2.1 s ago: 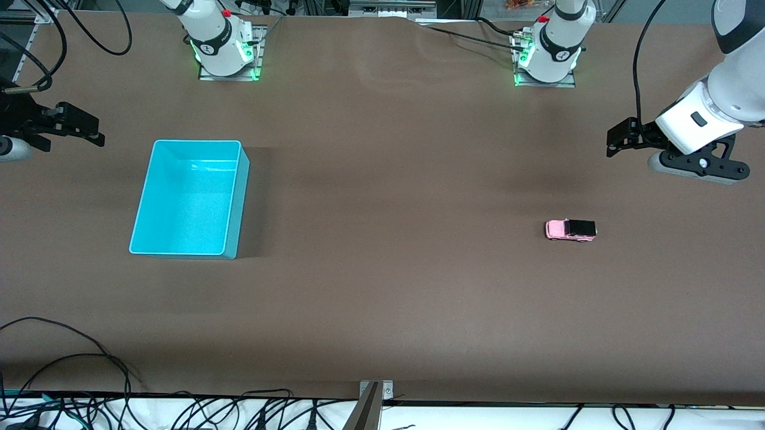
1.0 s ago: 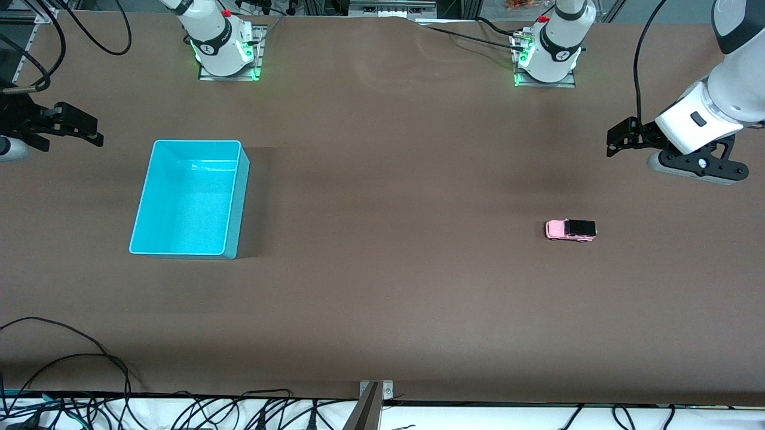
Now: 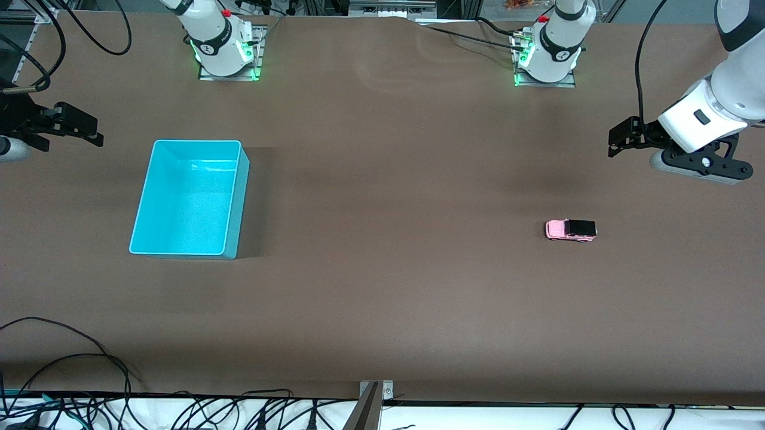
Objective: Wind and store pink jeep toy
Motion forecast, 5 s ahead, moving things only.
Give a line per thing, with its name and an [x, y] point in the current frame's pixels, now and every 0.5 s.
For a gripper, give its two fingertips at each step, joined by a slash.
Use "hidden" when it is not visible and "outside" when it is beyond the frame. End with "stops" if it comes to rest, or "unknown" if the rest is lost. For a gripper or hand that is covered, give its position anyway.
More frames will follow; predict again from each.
robot's left gripper: [613, 152]/[659, 161] [613, 152]/[659, 161] [613, 152]/[659, 161] [613, 152]/[659, 161] [612, 158]/[657, 167] [614, 170]/[658, 187] [620, 172]/[650, 205] [611, 200]/[624, 237] [593, 216]/[597, 250] [582, 215]/[585, 246] [576, 216]/[579, 245]

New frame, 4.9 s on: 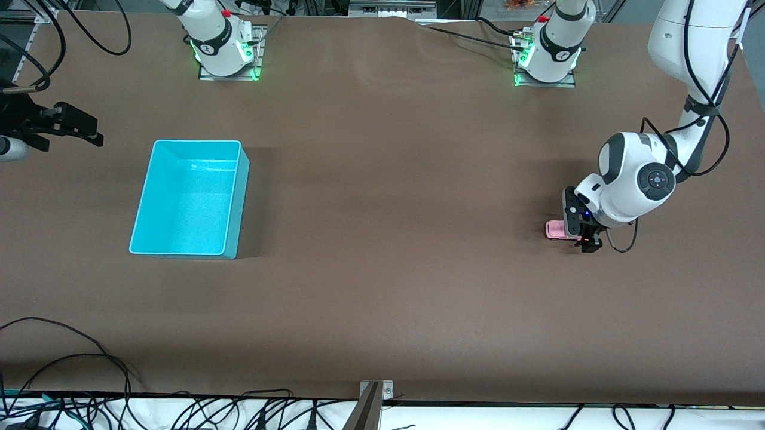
pink toy jeep: [571, 231] [571, 231] [575, 231] [595, 231] [632, 233] [651, 234] [644, 234] [638, 233] [604, 233] [516, 234] [404, 234]
robot's left gripper: [577, 215]/[580, 245] [574, 223]/[575, 239] [574, 223]/[575, 239] [597, 224]/[598, 240] [636, 226]/[639, 242] [668, 226]/[671, 242] [675, 226]/[679, 242] [668, 216]/[671, 245] [677, 212]/[681, 245] [671, 197]/[679, 232] [651, 179]/[663, 215]

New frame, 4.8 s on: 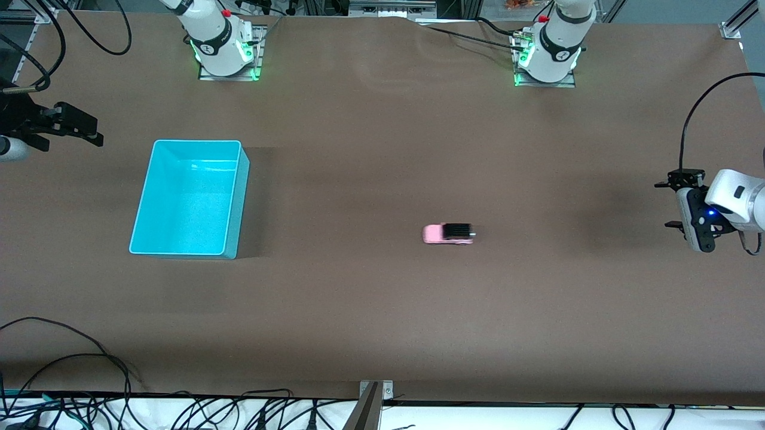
pink toy jeep: [449, 234] [332, 233] [262, 232] [262, 232] [262, 232] [262, 232] [262, 232] [262, 232] [260, 232] [225, 219] [182, 203]
robot's left gripper: [660, 185]/[670, 221] [633, 167]/[648, 203] [616, 158]/[636, 191] [590, 144]/[624, 169] [579, 145]/[621, 162] [596, 160]/[640, 171] [592, 145]/[638, 151] [608, 146]/[654, 149] stops
robot's right gripper: [50, 146]/[99, 141] [50, 146]/[99, 141] [50, 146]/[99, 141] [59, 145]/[108, 138] [123, 169]/[163, 143] [191, 220]/[206, 184] [241, 238]/[248, 204] [257, 243]/[263, 212] [259, 239]/[261, 222] [239, 235]/[241, 216] [170, 211]/[171, 190]

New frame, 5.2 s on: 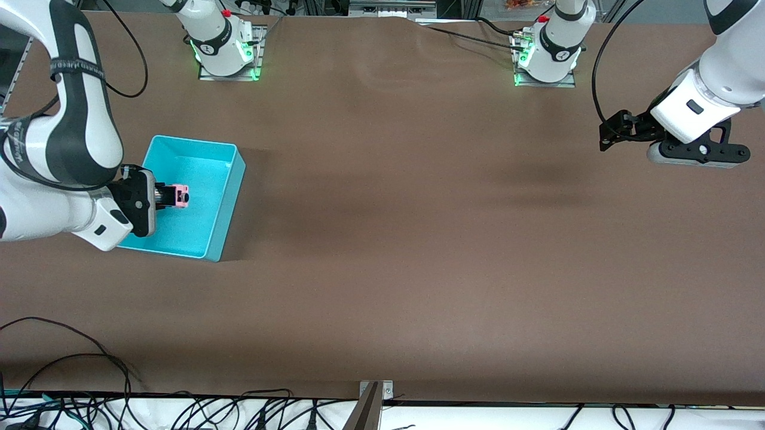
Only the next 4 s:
pink toy jeep: [164, 196] [176, 188] [188, 180] [192, 176] stops
robot's right gripper: [160, 205]/[160, 185] [184, 189]/[184, 172] [189, 182]/[189, 166] [184, 196]/[185, 165] [142, 202]/[156, 167] [108, 171]/[145, 153] [78, 145]/[126, 141] [68, 113]/[117, 111] [63, 129]/[112, 127]

